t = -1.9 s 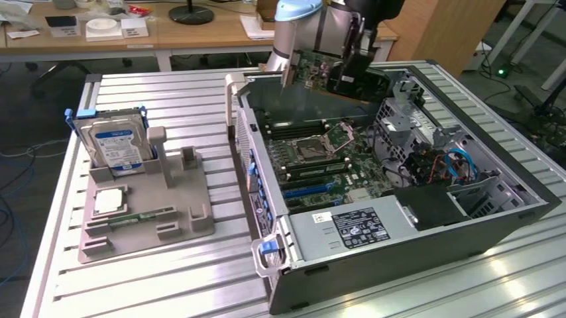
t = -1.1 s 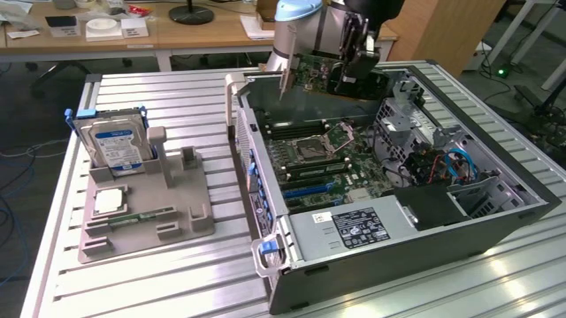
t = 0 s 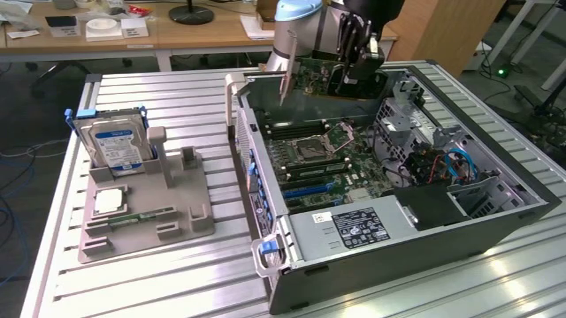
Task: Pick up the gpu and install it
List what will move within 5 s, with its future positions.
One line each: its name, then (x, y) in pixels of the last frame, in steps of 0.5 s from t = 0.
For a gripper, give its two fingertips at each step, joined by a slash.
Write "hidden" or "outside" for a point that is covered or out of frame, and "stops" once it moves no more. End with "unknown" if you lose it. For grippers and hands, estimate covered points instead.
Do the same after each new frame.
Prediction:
graphics card: (335, 78) (335, 78) (335, 79) (336, 81) (337, 83) (337, 85) (338, 87) (338, 88) (338, 90) stops
gripper: (340, 87)/(342, 93) (340, 87)/(342, 93) (339, 87)/(342, 94) (338, 88)/(342, 95) (342, 89)/(346, 96) (342, 91)/(346, 98) (341, 90)/(345, 97) (340, 91)/(344, 98) (341, 93)/(345, 100) (341, 95)/(345, 102) (342, 97)/(346, 104)

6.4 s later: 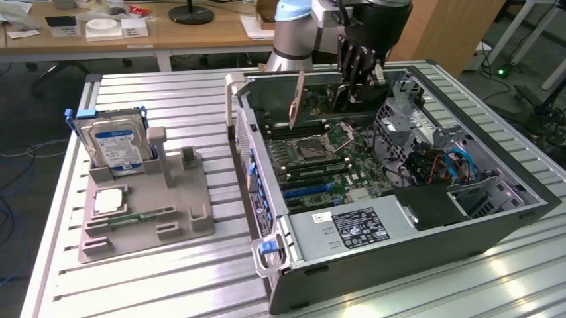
graphics card: (339, 98) (338, 101) (338, 105) (337, 107) (337, 108) (336, 110) (336, 111) (335, 113) (334, 116) (333, 119) (331, 123)
gripper: (344, 103)/(348, 110) (344, 106)/(347, 113) (343, 108)/(347, 116) (343, 110)/(346, 117) (342, 111)/(346, 119) (342, 113)/(345, 120) (341, 114)/(345, 121) (341, 115)/(345, 123) (341, 118)/(345, 125) (339, 122)/(343, 129) (337, 125)/(341, 133)

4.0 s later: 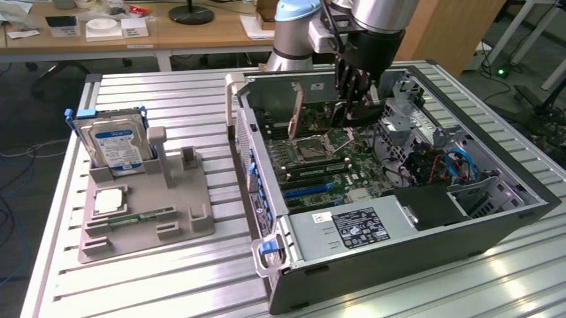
graphics card: (334, 116) (333, 119) (331, 123) (330, 126) (329, 129) (328, 132) (328, 136) (327, 139) (326, 142) (323, 146) (321, 149)
gripper: (341, 118)/(345, 125) (339, 122)/(343, 129) (337, 125)/(341, 133) (336, 129)/(340, 137) (335, 132)/(339, 139) (333, 135)/(336, 142) (334, 139)/(337, 146) (335, 142)/(339, 149) (333, 145)/(337, 152) (329, 149)/(333, 156) (326, 151)/(330, 159)

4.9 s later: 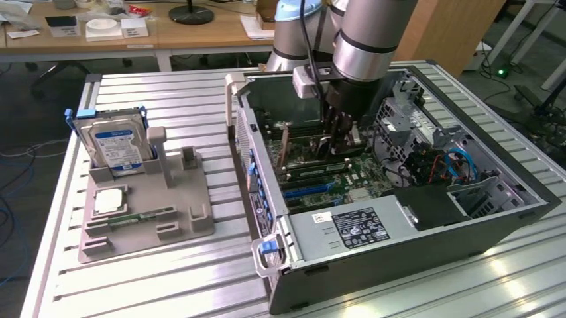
graphics card: (321, 148) (321, 151) (321, 152) (320, 154) (320, 156) (318, 159) (318, 161) (317, 163) (315, 165) (313, 167) (311, 169)
gripper: (326, 151)/(330, 159) (326, 154)/(329, 162) (327, 155)/(330, 163) (327, 157)/(330, 165) (326, 159)/(329, 167) (324, 161)/(327, 169) (325, 163)/(328, 171) (324, 165)/(327, 173) (322, 167)/(325, 175) (321, 169)/(324, 177) (319, 171)/(322, 179)

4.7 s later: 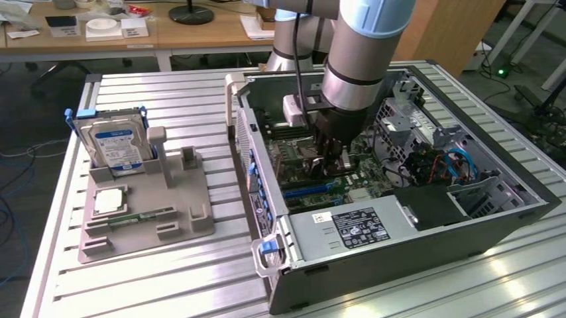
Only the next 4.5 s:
graphics card: (312, 168) (311, 169) (309, 171) (308, 172) (307, 173) (306, 175) (305, 176) stops
gripper: (320, 170)/(323, 178) (319, 172)/(322, 179) (317, 173)/(320, 181) (316, 174)/(319, 182) (315, 176)/(318, 184) (314, 177)/(317, 185) stops

